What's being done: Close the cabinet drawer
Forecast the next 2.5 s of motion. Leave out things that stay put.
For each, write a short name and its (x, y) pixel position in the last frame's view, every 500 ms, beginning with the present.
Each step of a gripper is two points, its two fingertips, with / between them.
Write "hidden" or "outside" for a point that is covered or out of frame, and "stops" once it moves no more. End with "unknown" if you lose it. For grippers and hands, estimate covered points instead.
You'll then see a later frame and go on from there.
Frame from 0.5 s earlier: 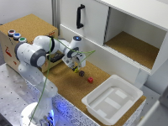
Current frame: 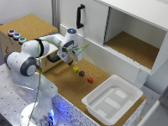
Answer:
wooden drawer with black handle: (49, 55) (47, 54) (45, 52) (42, 51) (41, 50) (39, 48)
gripper: (76, 60)/(71, 54) (70, 57)/(63, 53) (63, 55)/(59, 53) (56, 51)/(55, 51) (51, 46)/(51, 46) (54, 48)/(54, 48)

